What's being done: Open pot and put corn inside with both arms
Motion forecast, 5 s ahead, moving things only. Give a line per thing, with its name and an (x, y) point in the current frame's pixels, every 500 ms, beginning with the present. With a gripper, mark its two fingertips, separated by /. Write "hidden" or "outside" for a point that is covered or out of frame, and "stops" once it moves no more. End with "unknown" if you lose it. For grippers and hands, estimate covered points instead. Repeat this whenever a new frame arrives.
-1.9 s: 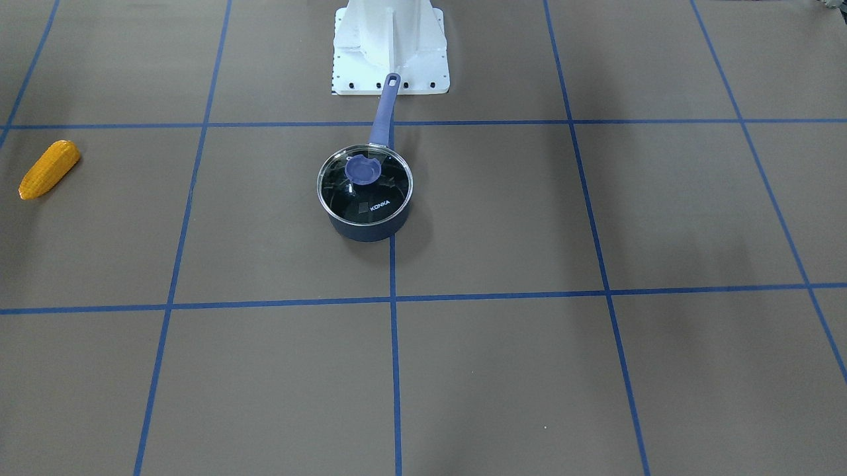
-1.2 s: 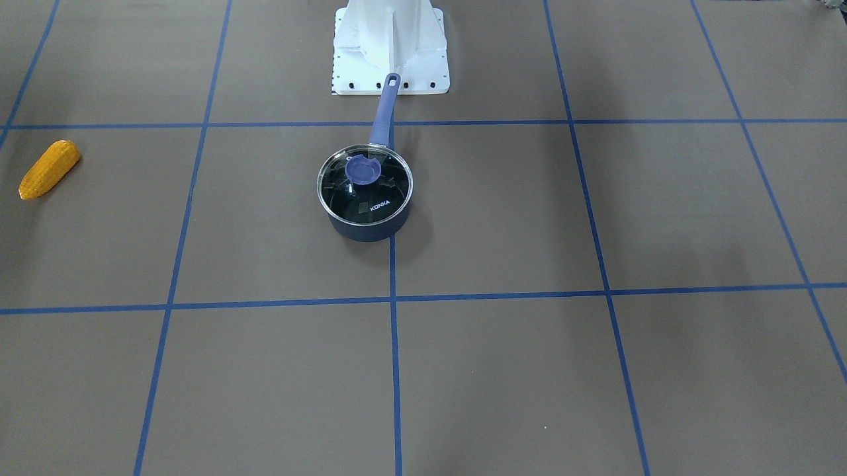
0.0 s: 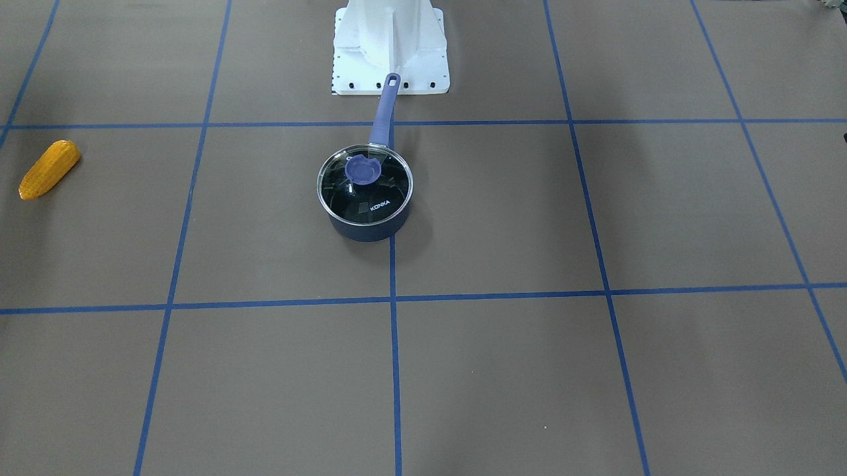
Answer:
glass lid with blue knob: (365, 184) (365, 184) (365, 184) (365, 184) (365, 184) (365, 184) (367, 183) (370, 181) (482, 173) (568, 165) (643, 156)
robot's left gripper: outside (809, 181)/(756, 161) (649, 195)/(599, 185) (496, 174)/(445, 171) (397, 177)/(346, 180) (383, 174)/(333, 178) (379, 176)/(339, 179) (385, 169)/(349, 170) (498, 162)/(463, 157) (597, 162)/(563, 153) (670, 154)/(638, 143)

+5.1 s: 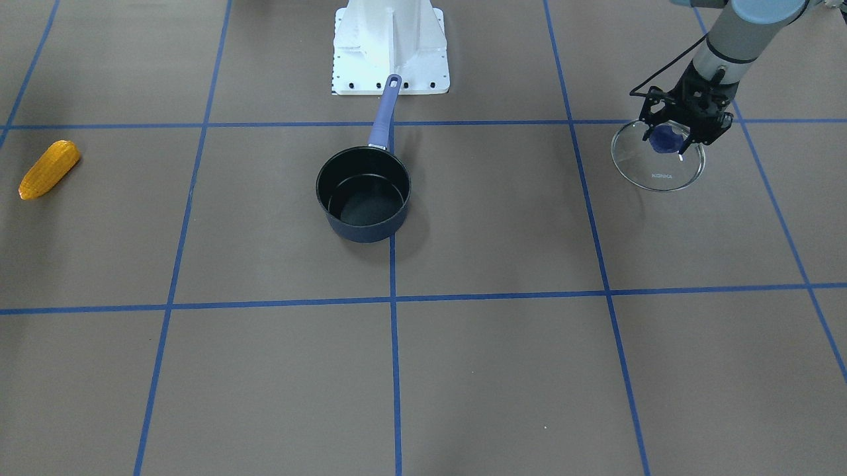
glass lid with blue knob: (658, 155) (664, 162) (669, 169) stops
yellow corn cob: (49, 169) (49, 169) (49, 169) (49, 169) (49, 169) (49, 169) (49, 169) (49, 169) (60, 171) (112, 179) (164, 188)
robot's left gripper: (676, 153)/(645, 141) (687, 161)/(658, 148) (689, 169)/(661, 155) (720, 172)/(677, 155) (832, 161)/(781, 148) outside stops
robot's right gripper: outside outside outside outside outside outside (20, 203)/outside (57, 190)/(9, 189) (61, 197)/(28, 196) (66, 200)/(48, 200) (142, 206)/(125, 209)

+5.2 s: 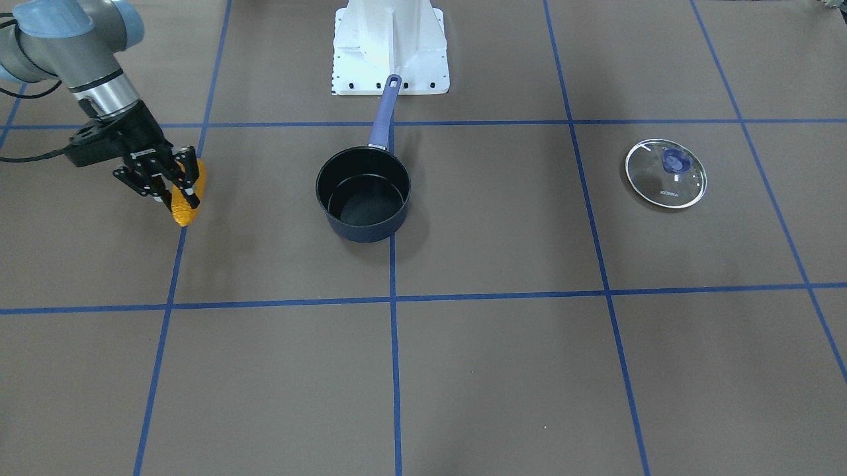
yellow corn cob: (188, 192) (253, 194) (319, 195) (381, 197) stops
robot's right gripper: (196, 216)/(179, 220) (316, 213)/(298, 217) (365, 195)/(346, 200) (374, 191)/(328, 201) (286, 240)/(229, 249) (68, 270)/outside outside outside outside stops

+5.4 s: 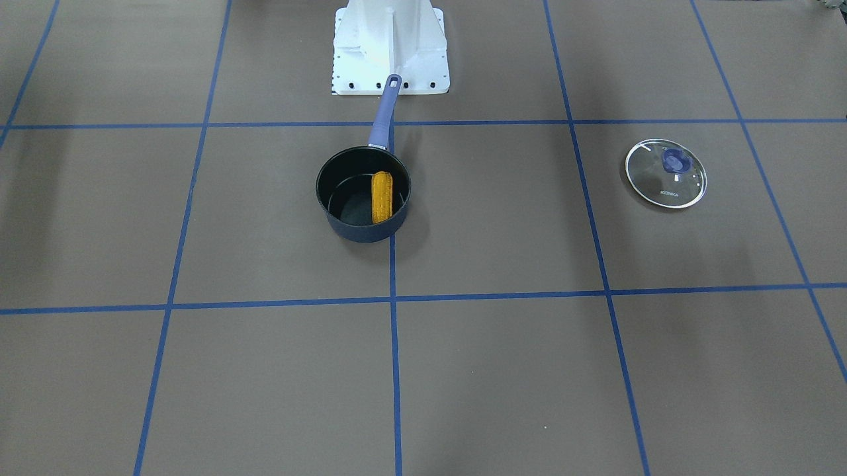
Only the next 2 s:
robot's left gripper: outside outside/(843, 117) (839, 130)/(793, 124) (814, 150)/(764, 143) (822, 151)/(772, 144)

